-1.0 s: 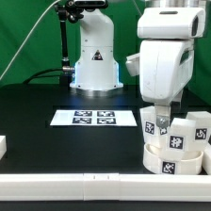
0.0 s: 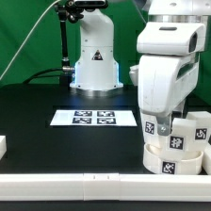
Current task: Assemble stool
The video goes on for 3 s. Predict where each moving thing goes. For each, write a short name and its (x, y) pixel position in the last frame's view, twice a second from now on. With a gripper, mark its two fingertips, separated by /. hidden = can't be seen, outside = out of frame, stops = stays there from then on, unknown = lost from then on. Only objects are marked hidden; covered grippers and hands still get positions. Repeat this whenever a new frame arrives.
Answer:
round white stool seat: (173, 158) (172, 159) (172, 159) (173, 159) (175, 160) (176, 160) (176, 161)
white stool leg: (178, 140) (176, 142) (173, 143) (171, 143) (170, 144) (167, 144) (164, 144)
white stool leg: (156, 128) (156, 128) (156, 128) (157, 128) (158, 129) (162, 129) (166, 130)
white stool leg: (197, 133) (196, 134) (196, 136) (197, 135) (199, 135) (200, 136) (201, 140)
gripper: (166, 134)/(175, 122) (166, 131)/(173, 125) (160, 130)/(176, 126) (162, 129)/(184, 128) (162, 128)/(184, 129) (163, 126)/(182, 130) (162, 125)/(179, 130)

